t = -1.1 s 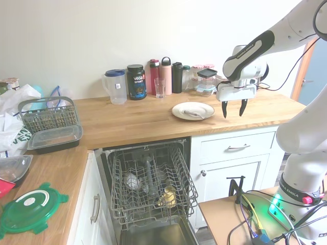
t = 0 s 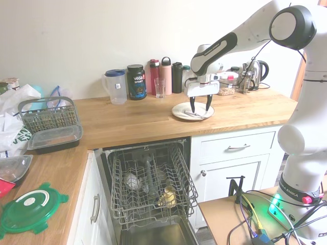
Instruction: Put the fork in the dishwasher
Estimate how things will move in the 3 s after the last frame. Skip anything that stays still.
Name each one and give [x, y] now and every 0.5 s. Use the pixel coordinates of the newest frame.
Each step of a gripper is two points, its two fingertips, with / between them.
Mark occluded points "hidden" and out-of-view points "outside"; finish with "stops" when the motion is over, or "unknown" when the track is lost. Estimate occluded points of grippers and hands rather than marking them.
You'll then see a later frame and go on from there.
silver fork: [195, 114] [195, 114] [195, 114] [195, 114] [194, 115] [185, 124] [167, 152]
gripper: [231, 125]/[220, 127] [228, 128]/[216, 130] [226, 130]/[217, 131] [223, 130]/[220, 131] [220, 129]/[220, 129] [214, 136]/[214, 136] [192, 164]/[192, 164]

